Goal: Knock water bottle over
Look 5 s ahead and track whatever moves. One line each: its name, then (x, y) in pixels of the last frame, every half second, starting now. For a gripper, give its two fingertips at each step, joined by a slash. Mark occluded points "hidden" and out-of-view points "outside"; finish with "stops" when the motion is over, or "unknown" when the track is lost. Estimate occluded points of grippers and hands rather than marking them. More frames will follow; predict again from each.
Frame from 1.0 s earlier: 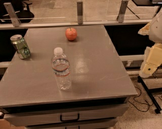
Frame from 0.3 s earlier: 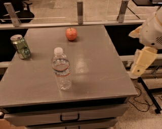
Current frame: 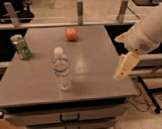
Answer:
clear plastic water bottle: (62, 70) (62, 70) (62, 70) (62, 69) (61, 69) (62, 63) (70, 52) (77, 53) (83, 55) (89, 59) (90, 61)
robot gripper with yellow fingers: (116, 79)/(115, 40) (96, 83)/(97, 45) (80, 87)/(84, 49) (66, 86)/(72, 52) (53, 77)/(62, 58) (55, 69)/(62, 55) (63, 57)/(68, 44) (72, 59)/(75, 46) (80, 61)/(81, 48) (86, 66)/(86, 53) (87, 70)/(87, 56)

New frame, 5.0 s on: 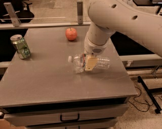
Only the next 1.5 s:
clear plastic water bottle: (90, 61) (89, 61) (90, 57) (90, 54)
robot gripper with yellow fingers: (87, 70)/(87, 56) (90, 76)/(85, 47) (93, 76)/(88, 41) (109, 68)/(104, 34)

